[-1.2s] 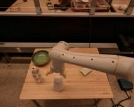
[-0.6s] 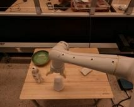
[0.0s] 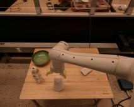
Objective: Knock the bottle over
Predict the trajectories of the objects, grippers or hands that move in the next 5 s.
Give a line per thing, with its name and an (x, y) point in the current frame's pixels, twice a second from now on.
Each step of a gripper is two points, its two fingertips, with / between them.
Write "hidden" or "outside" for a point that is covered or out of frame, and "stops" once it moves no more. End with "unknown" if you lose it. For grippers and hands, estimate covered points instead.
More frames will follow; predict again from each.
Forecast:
robot's right gripper: (64, 77)/(47, 75) (64, 77)/(47, 75) (63, 73)/(47, 71) (61, 56)/(46, 56) (52, 50)/(37, 52) (47, 49)/(33, 52) (46, 51)/(36, 54) (34, 55)/(32, 55) (27, 59)/(26, 60) (19, 64)/(18, 65) (19, 66)/(18, 66)

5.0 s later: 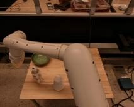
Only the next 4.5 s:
small plastic bottle: (36, 75) (36, 75) (36, 75) (36, 75) (36, 75) (36, 75) (36, 75) (36, 75) (39, 74) (44, 73)
robot's right gripper: (19, 66)/(18, 66) (15, 75)/(14, 76) (16, 81)/(15, 82) (18, 82)/(17, 83) (18, 82)/(17, 83) (22, 82)/(21, 83) (24, 82)/(23, 82) (24, 81)/(23, 81) (26, 80)/(25, 81) (49, 71)/(48, 72)

